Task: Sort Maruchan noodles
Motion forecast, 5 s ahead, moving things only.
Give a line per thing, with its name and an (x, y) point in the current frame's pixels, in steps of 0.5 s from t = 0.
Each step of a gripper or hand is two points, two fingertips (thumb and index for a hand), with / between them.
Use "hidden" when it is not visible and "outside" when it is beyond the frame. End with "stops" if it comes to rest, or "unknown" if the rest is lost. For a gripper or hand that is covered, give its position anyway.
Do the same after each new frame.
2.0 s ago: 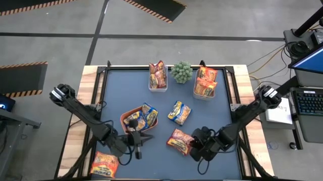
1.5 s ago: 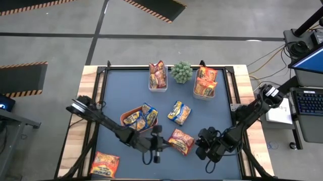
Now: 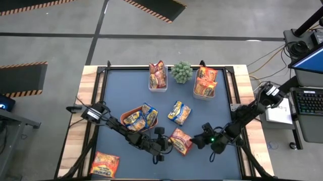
dark red noodle packet: (181, 141) (180, 141) (179, 141) (178, 140) (177, 140) (176, 139) (176, 138) (175, 136) (173, 132) (169, 117) (164, 98)
robot's left gripper: (171, 144)/(171, 144) (171, 144)/(171, 144) (171, 144)/(171, 144) (171, 144)/(171, 144) (172, 144)/(172, 144) (171, 145)/(171, 145) (169, 144)/(169, 144) (163, 139)/(163, 139) (156, 141)/(156, 141) (152, 138)/(152, 138) (141, 117)/(141, 117)
robot's right gripper: (190, 141)/(194, 138) (188, 143)/(192, 140) (184, 145)/(187, 142) (180, 142)/(183, 139) (179, 141)/(181, 139) (180, 140)/(180, 139) (180, 138)/(180, 138) (180, 136)/(180, 136) (179, 136)/(179, 136) (176, 122)/(176, 122) (170, 96)/(170, 96)

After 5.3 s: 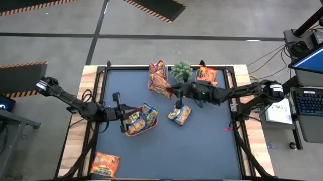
dark red noodle packet: (161, 85) (160, 77) (159, 77) (158, 80) (158, 82) (158, 82) (158, 81) (159, 82) (159, 83) hidden hidden
human hand: outside outside outside (179, 179)/(185, 174) (178, 179)/(184, 175) (180, 180)/(185, 178) (179, 180)/(182, 177) (177, 180)/(179, 178) (175, 180)/(177, 177) outside outside
robot's left gripper: (139, 109)/(139, 109) (136, 99)/(136, 99) stops
robot's right gripper: (166, 87)/(166, 87) (162, 77)/(162, 77) (161, 79)/(161, 79) (157, 81)/(157, 81) (158, 82)/(157, 81) (155, 81)/(154, 80) (157, 77)/(157, 77) (159, 82)/(159, 82) (157, 82)/(156, 82) (153, 78)/(151, 75) (168, 87)/(168, 85)

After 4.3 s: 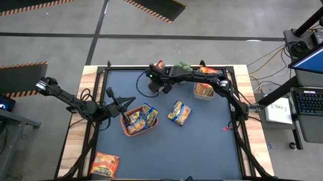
blue noodle packet: (179, 113) (179, 113) (179, 113) (179, 114) (178, 118) (178, 124) stops
robot's left gripper: (135, 97)/(135, 97) (136, 98)/(136, 98) (137, 99)/(137, 99) (142, 104)/(142, 104) (150, 107)/(150, 107) (161, 116)/(161, 116) (169, 126)/(169, 126) (174, 130)/(174, 130) (177, 132)/(177, 132) (176, 130)/(176, 130) (175, 130)/(175, 130)
robot's right gripper: (155, 81)/(154, 79) (160, 75)/(160, 72) (169, 104)/(168, 103) (174, 111)/(174, 110) (177, 110)/(178, 109) (178, 124)/(178, 123) (190, 124)/(190, 123) (192, 125)/(194, 122) (190, 121)/(193, 117) (189, 118)/(193, 113) (189, 117)/(193, 112)

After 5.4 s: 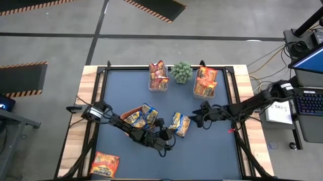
blue noodle packet: (180, 125) (179, 125) (178, 125) (177, 125) (177, 123) (178, 119) (179, 121) (178, 127) (176, 132) stops
robot's left gripper: (174, 131)/(174, 131) (172, 132)/(172, 132) (171, 132)/(171, 132) (172, 132)/(172, 132) (173, 133)/(173, 133) (171, 131)/(171, 131) (166, 131)/(166, 131) (169, 128)/(171, 132) (171, 123)/(174, 132) (173, 128)/(173, 130) (172, 129)/(172, 129)
robot's right gripper: (188, 117)/(192, 113) (182, 121)/(185, 116) (177, 126)/(179, 119) (177, 124)/(178, 121) (178, 121)/(178, 121) (178, 117)/(178, 117) (178, 117)/(178, 117) (174, 127)/(174, 127) (174, 131)/(174, 131) (174, 132)/(174, 131) (183, 132)/(183, 124)

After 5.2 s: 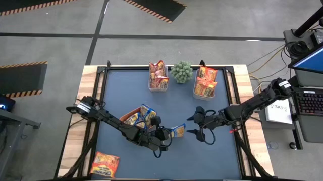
blue noodle packet: (175, 131) (175, 131) (174, 131) (169, 131) (148, 125) (140, 123) (136, 123) (132, 123) stops
robot's left gripper: (172, 129)/(172, 129) (172, 129)/(172, 129) (173, 130)/(173, 131) (154, 124)/(156, 130) (132, 104)/(137, 110) (122, 92)/(127, 97) (123, 94)/(128, 99) (127, 98)/(132, 103) (140, 124)/(141, 130) (134, 147)/(137, 152) (114, 162)/(119, 165)
robot's right gripper: (187, 131)/(187, 121) (178, 136)/(177, 127) (177, 134)/(177, 131) (172, 134)/(172, 131) (152, 126)/(153, 124) (134, 123)/(136, 121) (131, 126)/(135, 122) (134, 125)/(139, 118) (162, 117)/(165, 108) (177, 118)/(180, 109) (181, 113)/(184, 103)

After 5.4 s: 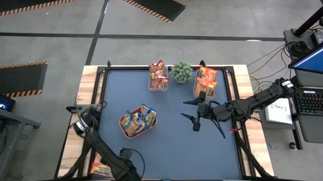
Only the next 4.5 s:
orange noodle packet: (105, 164) (105, 165) (105, 165) (118, 159) (135, 152) (148, 146) hidden (178, 118) (180, 119) (181, 119)
robot's left gripper: (114, 162)/(119, 165) (113, 158)/(118, 161) (114, 159)/(116, 160) (117, 161)/(117, 161) (138, 157)/(138, 157) (163, 141)/(163, 141) (179, 116)/(179, 116) (185, 110)/(185, 112) (178, 115)/(177, 118) (172, 122)/(172, 124)
robot's right gripper: (181, 113)/(183, 103) (181, 113)/(183, 103) (181, 113)/(183, 103) (181, 113)/(183, 103) (181, 113)/(183, 103) (181, 113)/(183, 103) (196, 110)/(197, 100) (197, 110)/(198, 101) (194, 112)/(196, 105) (197, 112)/(201, 107)

